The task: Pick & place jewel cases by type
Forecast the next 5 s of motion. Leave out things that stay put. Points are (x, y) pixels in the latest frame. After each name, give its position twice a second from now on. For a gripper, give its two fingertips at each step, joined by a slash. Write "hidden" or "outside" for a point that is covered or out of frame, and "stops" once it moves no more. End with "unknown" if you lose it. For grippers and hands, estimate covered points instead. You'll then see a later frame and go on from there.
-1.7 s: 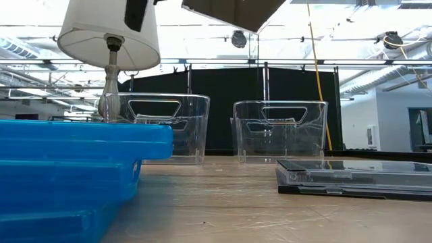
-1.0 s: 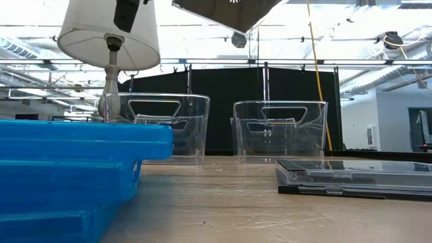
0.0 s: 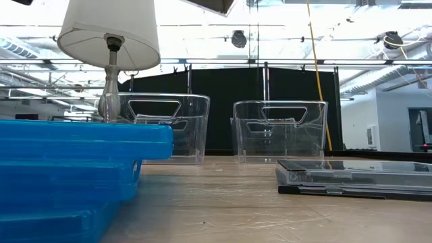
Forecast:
clear slim jewel case: (211, 1) (204, 2) (198, 3) hidden hidden hidden hidden hidden hidden (257, 54) (271, 94)
right gripper: outside outside (258, 47)/(262, 8) (168, 9)/(179, 2) (121, 0)/(132, 0) (136, 0)/(139, 0) (172, 0)/(175, 0) (204, 14)/(208, 12) (236, 28)/(240, 23) (264, 47)/(269, 40) (275, 83)/(281, 77)

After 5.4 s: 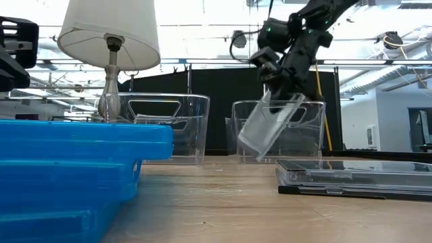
clear slim jewel case: (271, 126) (269, 130) (277, 133) (276, 133) (276, 133) (271, 134) (276, 140) (277, 143) (277, 146) stops
left gripper: (28, 84)/(30, 76) (9, 89)/(11, 81) (8, 90)/(10, 82) (8, 90)/(10, 82) (9, 90)/(11, 82) (9, 90)/(11, 82) (2, 90)/(3, 82) (12, 95)/(17, 89) (26, 102)/(35, 96) (41, 108)/(54, 104) (47, 113)/(58, 108)
right gripper: (273, 112)/(279, 109) (269, 118)/(275, 116) (278, 122)/(284, 120) (280, 122)/(289, 120) (279, 122)/(294, 119) (266, 116)/(297, 119) (270, 107)/(304, 110) (275, 109)/(301, 112) (279, 114)/(296, 118) (283, 119)/(292, 123) (274, 111)/(281, 114)

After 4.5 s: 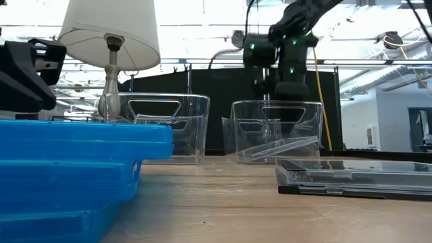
clear slim jewel case: (277, 148) (279, 148) (280, 148) (280, 148) (280, 148) (280, 151) (280, 158) stops
left gripper: (41, 108)/(54, 104) (47, 113)/(58, 108) (53, 118)/(62, 113) (75, 99)/(84, 93) (85, 94)/(91, 88) (94, 98)/(100, 92) (89, 103)/(95, 99) (85, 104)/(92, 101) (85, 104)/(92, 101) outside outside
right gripper: (283, 119)/(292, 123) (274, 111)/(281, 114) (264, 103)/(270, 105) (272, 110)/(278, 111) (276, 124)/(282, 124) (276, 135)/(282, 136) (270, 142)/(275, 143) (257, 115)/(262, 115) (254, 71)/(260, 74) (263, 57)/(275, 68) (247, 54)/(257, 53)

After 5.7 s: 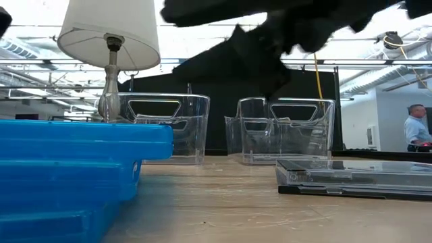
blue translucent case: (81, 140) (81, 140) (81, 140) (89, 140) (91, 140) (101, 138) (109, 133) (140, 111) (135, 80) (164, 14) (167, 48)
blue translucent case: (67, 180) (67, 180) (67, 180) (67, 180) (67, 180) (67, 180) (67, 180) (89, 179) (80, 175) stops
stack of clear and black jewel cases: (358, 179) (358, 179) (358, 179) (358, 179) (358, 179) (357, 179) (354, 179) (349, 178) stops
left gripper: outside outside outside (7, 145)/(17, 142) (12, 145)/(23, 142) (14, 146)/(26, 143) (30, 150)/(43, 145) (32, 158)/(54, 143) (0, 111)/(9, 105) (3, 110)/(13, 103) outside
right gripper: (173, 72)/(163, 15) (181, 107)/(164, 56) (190, 142)/(166, 97) (191, 145)/(167, 96) (207, 163)/(182, 119) (195, 151)/(170, 101) (196, 153)/(174, 103) (181, 131)/(173, 97) (164, 36)/(166, 22) outside (176, 34)/(180, 31)

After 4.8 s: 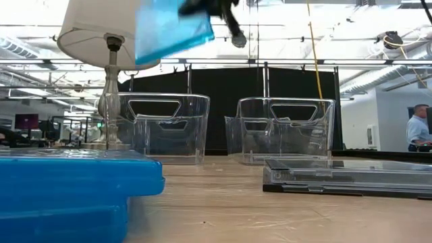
clear slim jewel case: (280, 158) (280, 158) (280, 158) (280, 158) (271, 158) (265, 158) (265, 158) (265, 158) (265, 158) (265, 158) (270, 158)
blue translucent case: (173, 26) (159, 82) (161, 108) (166, 123) (164, 126) (159, 125) (159, 127) (162, 158) stops
clear plastic bin: (281, 131) (281, 131) (281, 131) (281, 131) (272, 131) (266, 131) (266, 131) (266, 131) (266, 131) (266, 131) (270, 131)
right gripper: (180, 11)/(181, 2) (171, 68)/(178, 74) (175, 92)/(181, 98) (179, 108)/(186, 115) (176, 110)/(186, 121) (170, 98)/(185, 117) (172, 96)/(192, 115) (191, 92)/(207, 99) (238, 63)/(241, 61) (269, 92)/(273, 92) (282, 112)/(286, 112)

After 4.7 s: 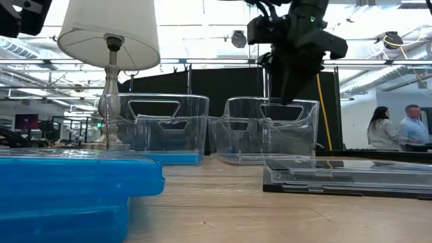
clear slim jewel case: (265, 158) (272, 158) (277, 158) stops
clear plastic bin: (266, 131) (273, 131) (278, 131) stops
left gripper: (8, 35)/(16, 34) (3, 34)/(9, 33) (0, 34)/(5, 32) outside outside (30, 72)/(41, 68) (114, 82)/(123, 76) (194, 83)/(203, 75) (242, 76)/(251, 66) (250, 79)/(258, 70) (263, 101)/(271, 90)
right gripper: (282, 104)/(286, 104) (282, 117)/(287, 117) (281, 121)/(286, 121) (278, 111)/(283, 110) (278, 79)/(283, 78) (281, 14)/(288, 15) (299, 56)/(304, 58) (331, 81)/(335, 83) (391, 96)/(393, 97) (426, 131)/(429, 132) (409, 139)/(416, 141)

